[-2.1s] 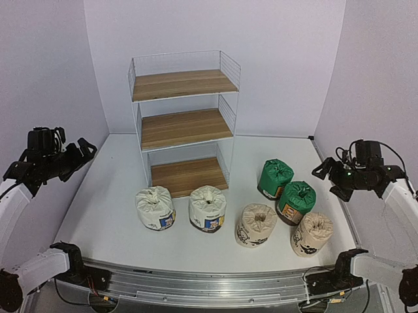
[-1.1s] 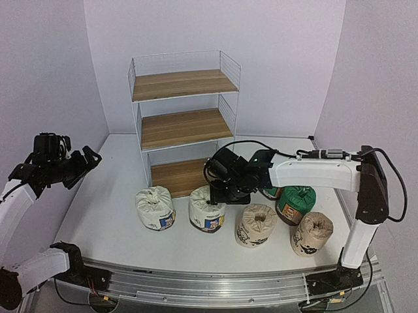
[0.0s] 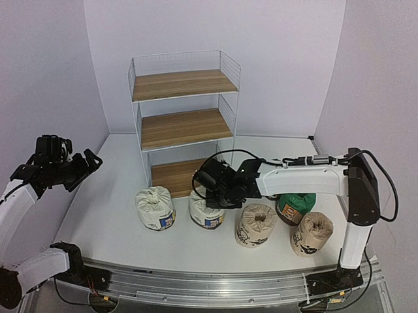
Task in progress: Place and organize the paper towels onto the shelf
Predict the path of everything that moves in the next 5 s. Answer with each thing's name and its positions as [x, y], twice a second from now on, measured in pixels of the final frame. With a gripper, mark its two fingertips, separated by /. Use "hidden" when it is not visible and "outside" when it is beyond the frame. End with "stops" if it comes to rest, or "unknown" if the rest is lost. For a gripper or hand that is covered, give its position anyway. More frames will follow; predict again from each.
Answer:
white wrapped paper roll: [207, 207] [202, 184] [203, 175] [202, 173] [205, 174] [206, 174] [206, 174] [206, 174] [206, 171] [205, 166] [205, 166]
robot's left gripper: [82, 177]/[101, 161] [83, 178]/[102, 162] [84, 178]/[103, 163] [85, 178]/[103, 163] [85, 178]/[103, 163] [85, 179]/[104, 163] [86, 180]/[104, 165] [86, 180]/[104, 165] [86, 181]/[105, 165] [87, 181]/[105, 165] [100, 186]/[117, 170]
robot's right gripper: [214, 199]/[222, 199] [209, 176]/[216, 177] [211, 170]/[218, 171] [208, 168]/[216, 169] [209, 160]/[219, 163] [207, 161]/[222, 165] [204, 158]/[226, 164] [187, 195]/[211, 196] [187, 190]/[209, 189] [192, 182]/[214, 181] [207, 195]/[229, 195]

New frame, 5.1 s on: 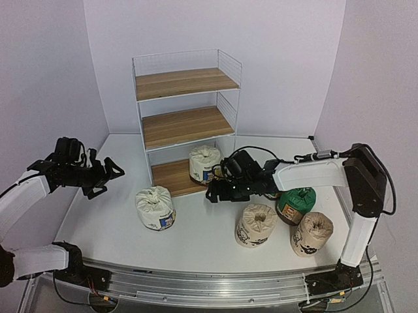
white wrapped paper roll: [155, 208] [155, 208] [155, 208] [159, 211] [163, 216] [170, 221] [172, 221] [173, 221] [172, 220] [174, 209] [178, 193]
robot's left gripper: [106, 188]/[123, 173] [132, 207]/[150, 196] [137, 208]/[151, 200] [142, 206]/[151, 201] [150, 215]/[159, 211] [158, 215]/[166, 212] [160, 217]/[167, 215] [160, 217]/[167, 214] [157, 215]/[165, 213] [149, 198]/[171, 189] [115, 184]/[140, 171]
robot's right gripper: [207, 196]/[230, 195] [211, 203]/[234, 203] [211, 203]/[234, 203] [198, 218]/[219, 207] [183, 235]/[197, 213] [179, 235]/[194, 212] [177, 230]/[192, 207] [175, 223]/[184, 209] [176, 219]/[181, 211] [180, 210]/[186, 204] [180, 195]/[187, 190]

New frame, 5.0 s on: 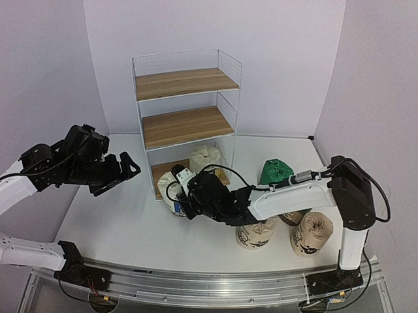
white wrapped paper roll: [178, 193] [176, 176] [175, 175] stops
robot's left gripper: [115, 184]/[140, 171] [101, 186]/[125, 172] [98, 188]/[122, 173] [96, 189]/[119, 173] [97, 189]/[119, 173] [99, 189]/[121, 172] [102, 190]/[124, 174] [112, 191]/[134, 176] [126, 196]/[148, 184] [136, 199]/[159, 190] [155, 199]/[173, 195]
robot's right gripper: [180, 195]/[187, 190] [178, 178]/[185, 174] [176, 177]/[183, 174] [174, 175]/[182, 172] [170, 175]/[185, 169] [170, 179]/[193, 170] [181, 175]/[206, 168] [211, 185]/[240, 180] [257, 206]/[283, 208] [264, 222]/[283, 224] [265, 220]/[271, 220]

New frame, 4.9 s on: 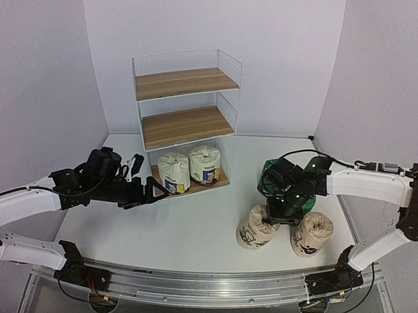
tan wrapped paper roll: [258, 227] [238, 193] [218, 147] [213, 127] [214, 121] [214, 119] [209, 117] stops
robot's left gripper: [148, 199]/[168, 194] [163, 196]/[178, 196] [153, 191]/[169, 192] [148, 196]/[165, 197] [148, 199]/[165, 199] [147, 203]/[164, 203] [147, 203]/[164, 202] [148, 203]/[165, 202] [150, 203]/[167, 200] stops
robot's right gripper: [268, 222]/[274, 223] [248, 195]/[253, 195] [226, 135]/[231, 136] [226, 123]/[232, 124] [226, 118]/[232, 118] [225, 112]/[234, 113] [215, 104]/[229, 107] [211, 103]/[229, 108] [209, 101]/[227, 108] [212, 102]/[233, 109] [208, 130]/[227, 133]

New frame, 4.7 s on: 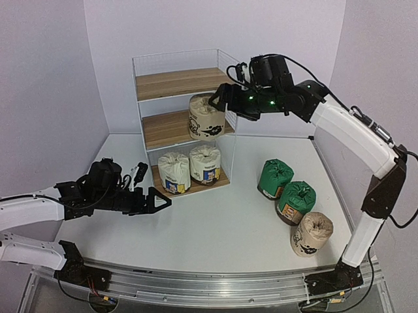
tan wrapped paper roll: [312, 234] [312, 234] [312, 234] [312, 234] [312, 234] [312, 234] [312, 234] [312, 235] [311, 233] [309, 231] [303, 229]
robot's right gripper: [210, 102]/[232, 109] [205, 138]/[222, 141] [205, 125]/[221, 129] [210, 119]/[226, 122] [213, 119]/[228, 123] [246, 152]/[270, 157] [310, 197]/[335, 206] [322, 226]/[341, 235] [316, 227]/[331, 236] [317, 219]/[333, 228] [315, 228]/[323, 233]

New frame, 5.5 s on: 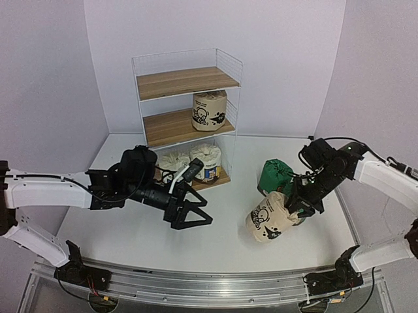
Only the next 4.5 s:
tan wrapped paper roll: [272, 217] [248, 220] [249, 219] [243, 213] [235, 200] [224, 180] [221, 179] [217, 178] [216, 169] [210, 148]
robot's left gripper: [206, 202]/[211, 220] [227, 217]/[231, 237] [231, 216]/[238, 233] [232, 215]/[236, 229] [224, 205]/[228, 219] [211, 185]/[219, 197] [210, 185]/[219, 197] [207, 186]/[216, 197] [196, 172]/[212, 188] [143, 161]/[164, 167]
robot's right gripper: [282, 214]/[288, 217] [256, 215]/[262, 217] [255, 212]/[263, 215] [251, 191]/[268, 197] [263, 184]/[266, 175] [247, 190]/[247, 175] [232, 180]/[234, 166] [228, 177]/[229, 168] [226, 165]/[229, 158] [220, 139]/[227, 134]

